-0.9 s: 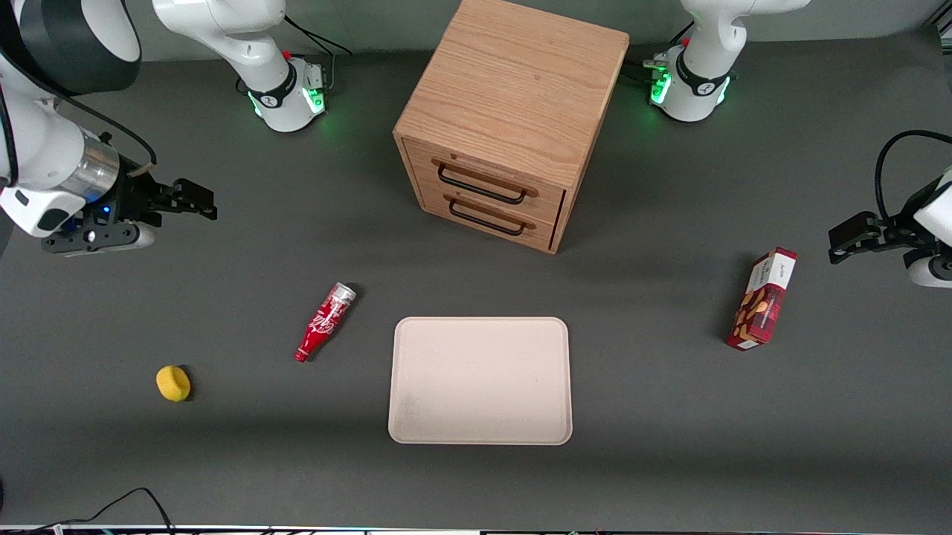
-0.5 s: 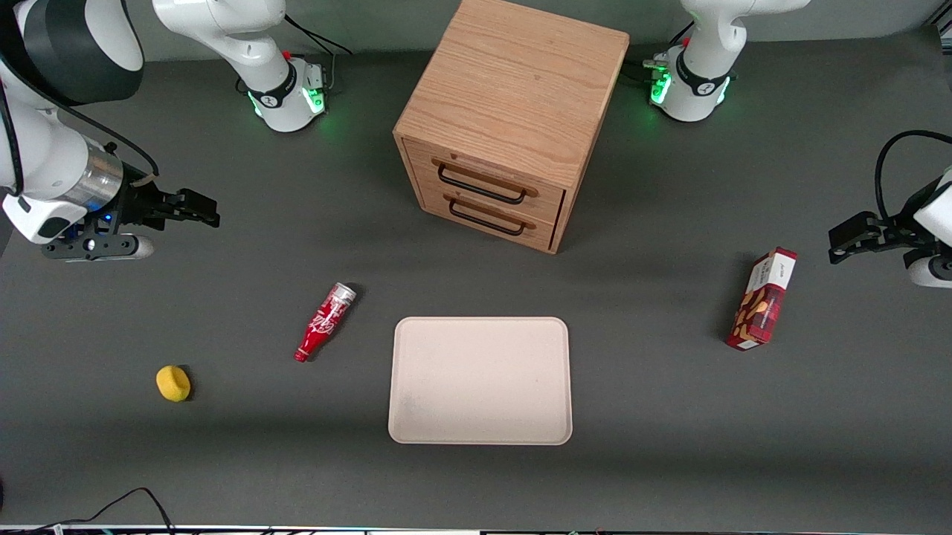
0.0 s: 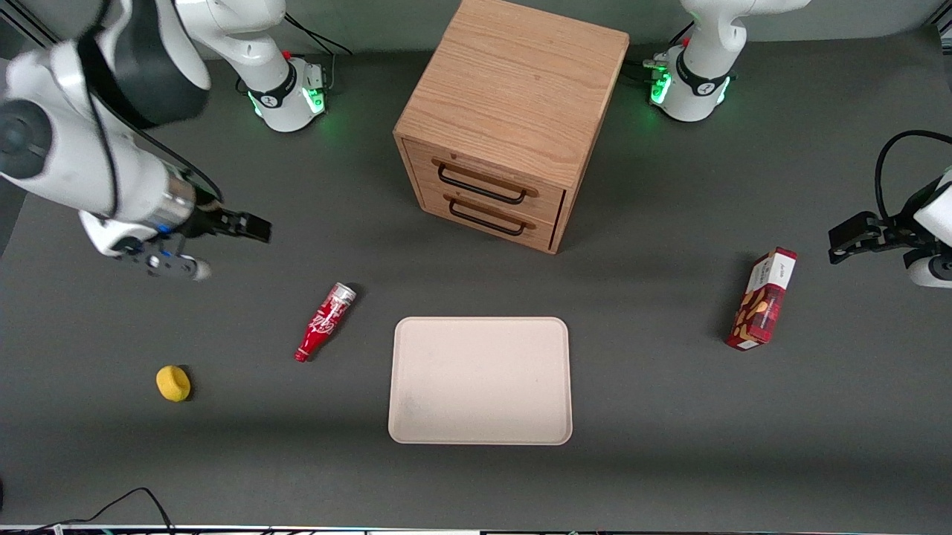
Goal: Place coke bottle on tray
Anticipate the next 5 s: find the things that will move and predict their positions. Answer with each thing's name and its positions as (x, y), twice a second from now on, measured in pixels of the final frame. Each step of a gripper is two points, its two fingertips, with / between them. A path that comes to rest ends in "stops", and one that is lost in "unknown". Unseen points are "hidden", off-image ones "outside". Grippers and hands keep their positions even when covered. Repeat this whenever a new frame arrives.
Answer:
red coke bottle: (326, 321) (326, 321) (326, 321) (326, 321) (326, 322) (303, 315) (266, 294) (224, 273) (308, 306) (398, 362) (406, 376)
gripper: (219, 230)/(267, 237) (290, 288)/(327, 305) (308, 298)/(341, 317) (315, 305)/(346, 324) (323, 310)/(344, 323) (310, 311)/(329, 323) (266, 277)/(291, 288) (207, 253)/(236, 261) (297, 290)/(325, 293) (387, 347)/(412, 348) (394, 365)/(418, 365)

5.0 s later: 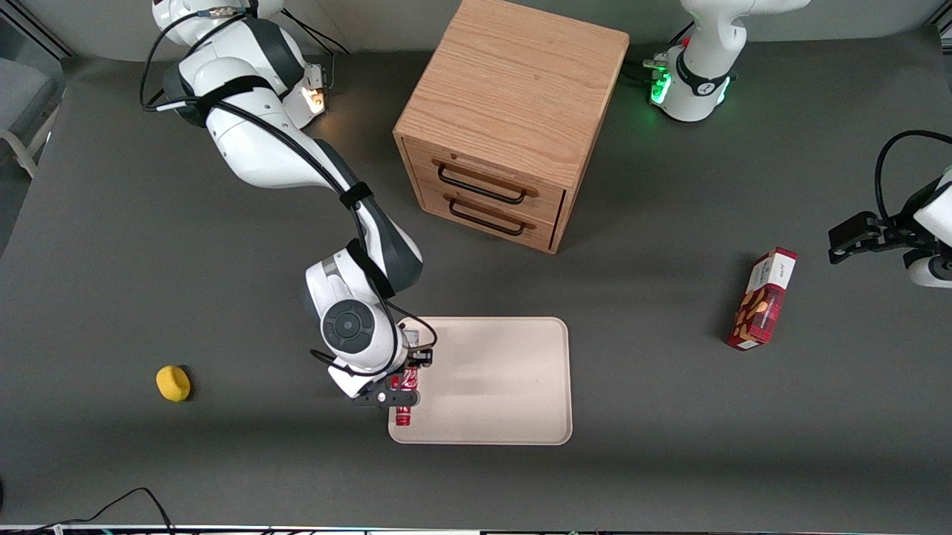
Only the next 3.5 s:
gripper: (394, 363)/(418, 363) (394, 373)/(417, 373) (387, 374)/(420, 374) (383, 374)/(423, 374) (375, 367)/(416, 367) (316, 315)/(364, 316) (196, 240)/(248, 234) (143, 190)/(196, 183)

